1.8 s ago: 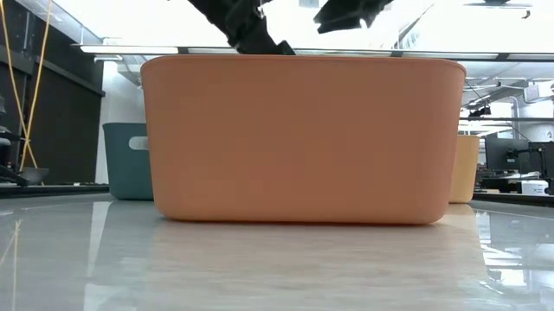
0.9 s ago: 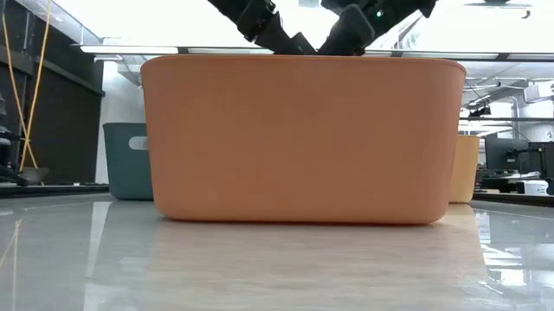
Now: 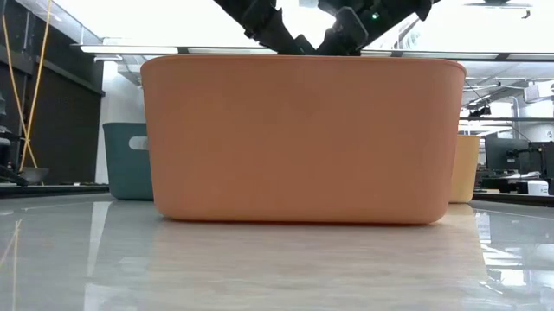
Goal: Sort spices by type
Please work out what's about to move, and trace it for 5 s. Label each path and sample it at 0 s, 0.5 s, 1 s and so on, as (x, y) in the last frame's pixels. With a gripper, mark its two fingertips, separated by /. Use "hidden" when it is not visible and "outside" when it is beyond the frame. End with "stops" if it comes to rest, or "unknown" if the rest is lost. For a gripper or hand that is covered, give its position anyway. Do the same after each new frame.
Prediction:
robot's left gripper: (294, 54)/(297, 54) (241, 63)/(247, 57) (268, 40)/(278, 23) (276, 50)/(288, 32) (276, 52)/(288, 34) (273, 57)/(286, 40) (271, 63)/(283, 47) (268, 67)/(281, 51) (266, 69)/(279, 55) (266, 69)/(279, 54) (291, 44)/(296, 37)
robot's right gripper: (298, 84)/(298, 85) (353, 106)/(354, 106) (377, 91)/(380, 92) (390, 131)/(397, 133) (389, 159)/(398, 159) (389, 167)/(401, 167) (383, 168)/(394, 169) (377, 147)/(387, 147) (389, 125)/(398, 128) (378, 131)/(387, 135) (341, 68)/(344, 74)

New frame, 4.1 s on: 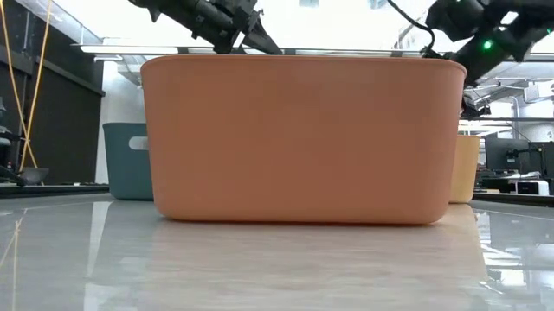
dark green spice box: hidden hidden hidden (348, 43) (340, 19) (334, 0) hidden hidden hidden (320, 23) (318, 30)
robot's left gripper: (266, 69)/(279, 55) (267, 67)/(280, 53) (297, 51)/(301, 47) (319, 44)/(322, 37) (318, 45)/(323, 32) outside outside outside outside (316, 43)/(317, 39) (314, 47)/(316, 45)
robot's right gripper: (387, 125)/(396, 129) (367, 123)/(374, 128) (340, 59)/(343, 66) (343, 45)/(344, 51) (339, 10)/(340, 18) outside outside outside outside outside/(338, 14) (323, 22)/(320, 36)

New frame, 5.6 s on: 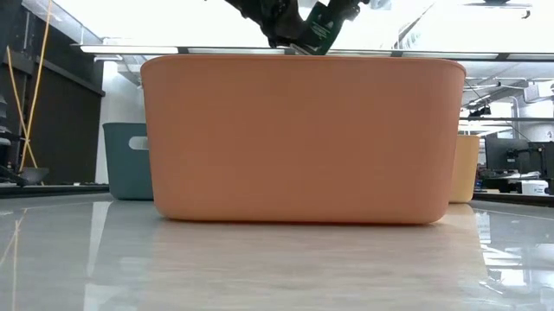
dark green spice box: (318, 30) (352, 52) hidden hidden hidden hidden hidden hidden hidden hidden hidden
robot's left gripper: (314, 47)/(316, 44) (297, 47)/(301, 40) (251, 57)/(257, 45) (213, 72)/(223, 59) stops
robot's right gripper: (318, 39)/(318, 44) (352, 57)/(350, 60) (381, 87)/(384, 88) (389, 128)/(397, 129) (389, 154)/(399, 154) (389, 171)/(399, 170) (390, 172)/(406, 169) (383, 152)/(397, 150) (301, 117)/(311, 123) (278, 149)/(278, 149) (277, 157)/(277, 157)

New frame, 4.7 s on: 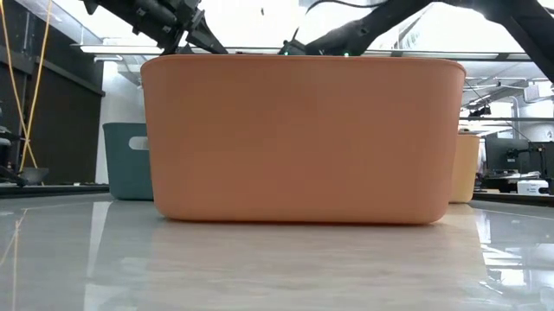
robot's right gripper: (280, 157)/(280, 157) (276, 165)/(276, 165) (269, 169)/(269, 169) (269, 163)/(269, 163) (262, 150)/(262, 150) (267, 155)/(267, 155) (269, 161)/(269, 161) (264, 168)/(264, 168) (316, 165)/(316, 165) (402, 163)/(402, 163) (408, 116)/(408, 116)

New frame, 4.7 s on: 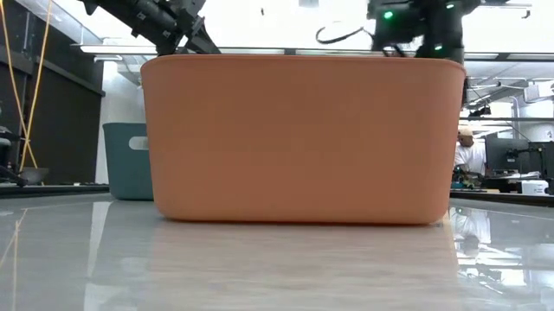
red patterned box: hidden hidden hidden hidden hidden (376, 66) (351, 41) hidden hidden hidden hidden
robot's right gripper: (429, 159)/(429, 159) (396, 107)/(396, 107) (409, 146)/(396, 151) (414, 181)/(393, 178) (418, 182)/(407, 180) (371, 72)/(357, 80) (355, 98)/(320, 94) (367, 155)/(328, 151) (367, 140)/(332, 135) (282, 95)/(282, 96) (293, 163)/(293, 163)

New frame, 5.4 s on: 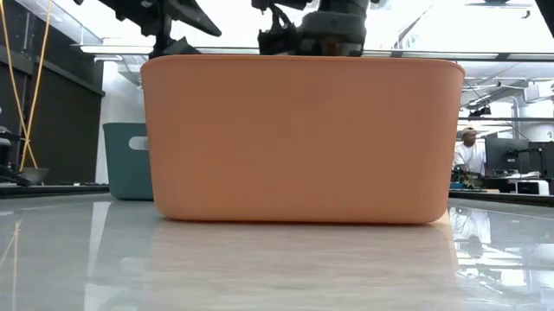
robot's left gripper: (213, 64)/(220, 38) (205, 48)/(214, 18) (212, 39)/(221, 8) (214, 42)/(223, 12) stops
robot's right gripper: (308, 172)/(308, 172) (343, 175)/(343, 175) (380, 94)/(380, 94) outside outside outside outside (505, 174)/(505, 174) (479, 124)/(479, 124) (489, 151)/(526, 149) (480, 183)/(532, 178)

